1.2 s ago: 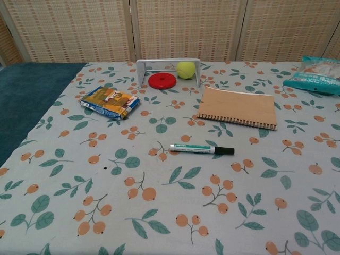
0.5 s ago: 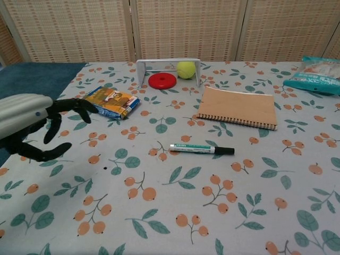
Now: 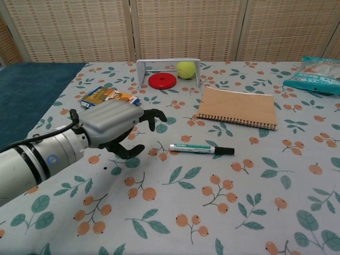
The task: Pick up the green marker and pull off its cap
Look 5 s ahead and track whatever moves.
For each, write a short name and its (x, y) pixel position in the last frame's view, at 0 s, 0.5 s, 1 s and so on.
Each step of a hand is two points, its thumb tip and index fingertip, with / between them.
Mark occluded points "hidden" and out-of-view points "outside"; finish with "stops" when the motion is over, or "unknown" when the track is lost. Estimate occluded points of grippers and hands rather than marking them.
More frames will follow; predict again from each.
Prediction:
green and white marker: (195, 149) (195, 149) (195, 149) (193, 151) (189, 151) (182, 142) (174, 131) (171, 131) (175, 136) (176, 139) (177, 142)
black marker cap: (225, 151) (225, 151) (225, 151) (222, 154) (218, 156) (213, 144) (207, 130) (206, 130) (211, 136) (214, 140) (215, 142)
left robot hand: (143, 147)/(166, 120) (167, 146)/(184, 129) (180, 151)/(195, 139) (177, 152)/(187, 144) (174, 152)/(181, 146) (167, 145)/(174, 138) (159, 136)/(167, 128) (155, 136)/(164, 127) (158, 142)/(167, 132) (160, 144)/(169, 135) (160, 147)/(169, 138)
right robot hand: outside outside outside outside outside outside (309, 147)/(290, 101) (240, 149)/(230, 121) (223, 148)/(217, 128) (216, 148)/(213, 133) (216, 149)/(214, 137)

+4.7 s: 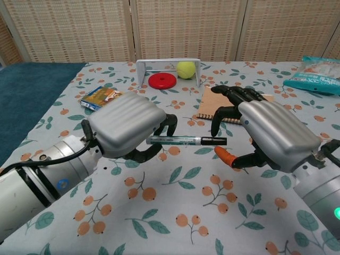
green and white marker: (176, 140) (177, 143) (178, 142) (179, 141) (180, 139) (181, 139) (186, 138) (188, 134) (186, 133) (171, 125) (150, 144)
black marker cap: (214, 141) (215, 143) (216, 140) (217, 140) (219, 136) (220, 138) (224, 137) (226, 132) (228, 132) (237, 130) (228, 151)
left robot hand: (160, 146)/(169, 137) (160, 148)/(169, 139) (161, 148)/(170, 138) (162, 147)/(171, 137) (163, 145)/(172, 135) (164, 146)/(173, 136) (169, 145)/(177, 133) (171, 142)/(180, 130) (168, 139)/(177, 128) (154, 131)/(162, 121) (134, 149)/(142, 139)
right robot hand: (216, 149)/(214, 135) (216, 149)/(215, 138) (216, 145)/(216, 134) (217, 145)/(217, 135) (220, 142)/(220, 132) (220, 144)/(220, 134) (224, 142)/(223, 132) (227, 137)/(226, 127) (229, 137)/(228, 126) (238, 135)/(239, 125) (230, 156)/(229, 146)

